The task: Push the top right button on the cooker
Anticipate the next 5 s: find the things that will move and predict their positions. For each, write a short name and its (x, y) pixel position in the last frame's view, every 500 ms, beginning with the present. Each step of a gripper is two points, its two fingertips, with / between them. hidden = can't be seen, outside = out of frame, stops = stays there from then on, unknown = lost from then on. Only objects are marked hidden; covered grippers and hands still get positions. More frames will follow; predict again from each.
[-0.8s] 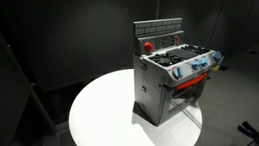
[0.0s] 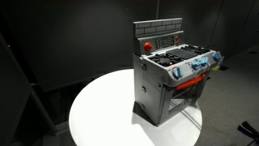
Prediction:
black two-finger gripper: outside (231, 12)/(242, 13) (210, 16)/(223, 16) (199, 25)/(212, 25) (195, 28)/(208, 27) (192, 30)/(205, 29) (189, 33)/(202, 32) (185, 36)/(198, 34) (182, 37)/(194, 35) (179, 38)/(192, 36) (178, 38)/(190, 36)

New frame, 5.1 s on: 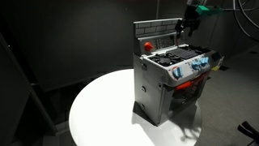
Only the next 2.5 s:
black two-finger gripper: (178, 38)/(189, 36) (177, 38)/(189, 36) (186, 38)/(198, 37) (197, 37)/(209, 36) (204, 35)/(216, 33) (208, 33)/(220, 32)

